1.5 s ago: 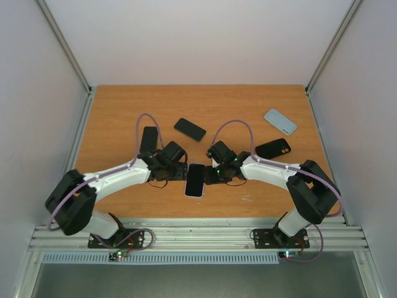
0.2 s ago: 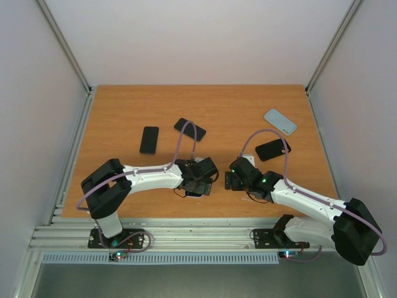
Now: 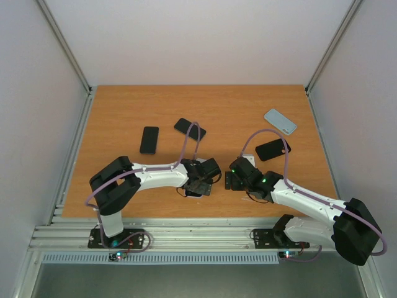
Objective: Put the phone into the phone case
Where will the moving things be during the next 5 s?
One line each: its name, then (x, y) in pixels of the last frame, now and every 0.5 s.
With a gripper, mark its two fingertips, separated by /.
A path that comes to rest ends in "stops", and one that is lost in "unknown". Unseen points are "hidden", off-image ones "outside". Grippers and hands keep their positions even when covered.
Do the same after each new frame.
phone in lavender case: (195, 180) (185, 173) (175, 166) (169, 160) stops
robot's left gripper: (184, 181)/(206, 188) (183, 180)/(201, 185) (174, 174)/(191, 177) (161, 163)/(177, 165) (161, 161)/(181, 162) (155, 155)/(177, 154) (137, 167)/(160, 164) (134, 175)/(157, 173) (132, 173)/(155, 171) stops
robot's right gripper: (226, 180)/(247, 172) (226, 180)/(247, 172) (226, 182)/(247, 174) (226, 183)/(247, 174) (226, 183)/(246, 174) (228, 179)/(249, 171) (241, 166)/(264, 161) (261, 156)/(281, 160) (264, 153)/(279, 157) (267, 153)/(273, 155) (269, 158)/(269, 158)

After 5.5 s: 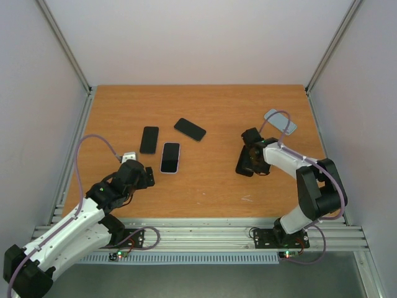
black phone case: (246, 160) (216, 174) (204, 182) stops
black phone: (190, 129) (190, 129) (190, 129) (190, 129) (190, 129) (190, 129) (190, 129) (189, 130) (189, 131) (194, 134) (203, 139)
robot's left gripper: (128, 173)/(152, 170) (127, 173)/(150, 170) (127, 173)/(150, 170) (127, 173)/(150, 171) (127, 173)/(150, 171) (127, 173)/(150, 171) (127, 173)/(150, 171) (127, 174)/(150, 171) (127, 174)/(150, 171) (131, 173)/(154, 171) (141, 174)/(162, 171)
robot's right gripper: (253, 166)/(253, 166) (224, 177)/(224, 177) (214, 183)/(214, 183) (202, 178)/(209, 167) (193, 153)/(205, 137) (189, 134)/(200, 119) (188, 136)/(198, 121) (188, 139)/(197, 124) (189, 140)/(195, 127) (194, 143)/(202, 131) (199, 147)/(210, 137)

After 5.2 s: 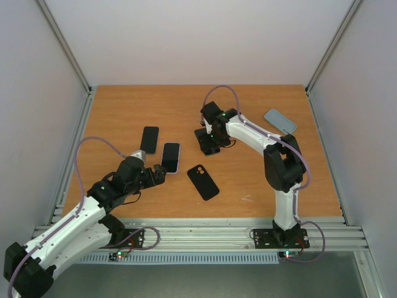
black phone: (207, 142) (200, 152) (188, 163) (183, 166) (182, 166) (180, 168) (177, 172) (177, 176) (179, 179) (184, 181) (186, 182)
robot's left gripper: (146, 174)/(166, 170) (157, 172)/(173, 166) (166, 173)/(177, 166) (174, 172)/(180, 167) (180, 169)/(181, 168) (179, 169)/(179, 169) (169, 177)/(170, 177) (170, 178)/(171, 178) (176, 180)/(177, 179) (180, 183)/(181, 183) (184, 183)/(185, 183)
robot's right gripper: (202, 150)/(214, 141) (195, 165)/(208, 154) (185, 181)/(197, 167) (181, 183)/(193, 168) (180, 182)/(193, 168) (181, 181)/(193, 167) (192, 186)/(206, 168) (207, 182)/(224, 170) (201, 186)/(218, 177) (198, 190)/(215, 182) (202, 189)/(218, 181)

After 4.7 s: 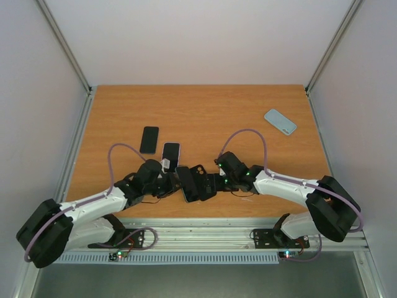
black phone: (187, 184) (185, 181) (187, 181) (193, 181) (195, 181) stops
robot's left gripper: (184, 184)/(185, 184) (183, 182)/(183, 181) (184, 180)/(185, 180) (190, 181)/(191, 181) (194, 180)/(195, 180) (194, 180)/(195, 180) (196, 180)/(197, 179) (181, 182)/(186, 180) (185, 183)/(187, 183) (188, 184)/(188, 184) (189, 185)/(189, 185)
robot's right gripper: (202, 188)/(218, 179) (198, 192)/(212, 184) (194, 192)/(207, 184) (199, 184)/(212, 179) (197, 181)/(207, 177) (195, 178)/(206, 175) (195, 175)/(205, 173) (195, 180)/(205, 176) (195, 181)/(206, 178) stops

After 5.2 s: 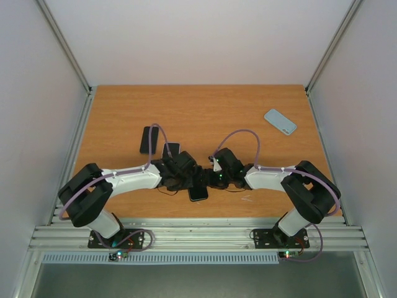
robot's left gripper: (189, 185)/(189, 185) (188, 185)/(189, 185) (188, 186)/(192, 186) (189, 195)/(190, 195) (190, 197)/(190, 197) (191, 198)/(191, 198) (191, 198)/(193, 198) (191, 198)/(191, 198) (190, 198)/(191, 198) (184, 183)/(188, 183) (183, 175)/(186, 175)
robot's right gripper: (194, 183)/(204, 180) (195, 183)/(205, 180) (202, 187)/(212, 182) (201, 190)/(211, 185) (201, 190)/(211, 185) (200, 190)/(210, 186) (200, 190)/(210, 186) (200, 190)/(210, 186) (201, 190)/(211, 185) (202, 189)/(212, 184) (199, 176)/(209, 172)

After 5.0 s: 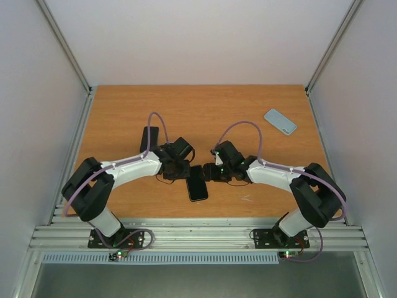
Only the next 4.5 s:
robot's left gripper: (183, 175)/(186, 174) (187, 174)/(187, 174) (187, 176)/(187, 176) (189, 176)/(189, 176) (189, 176)/(189, 176) (201, 172)/(201, 172) (179, 181)/(184, 180) (158, 187)/(176, 185) (146, 186)/(169, 183) (138, 188)/(161, 183)
robot's right gripper: (199, 176)/(209, 172) (199, 178)/(208, 174) (196, 177)/(205, 173) (196, 177)/(204, 173) (200, 180)/(209, 176) (199, 188)/(209, 182) (198, 189)/(208, 182) (195, 192)/(209, 180) (190, 198)/(206, 183) (191, 196)/(205, 184)

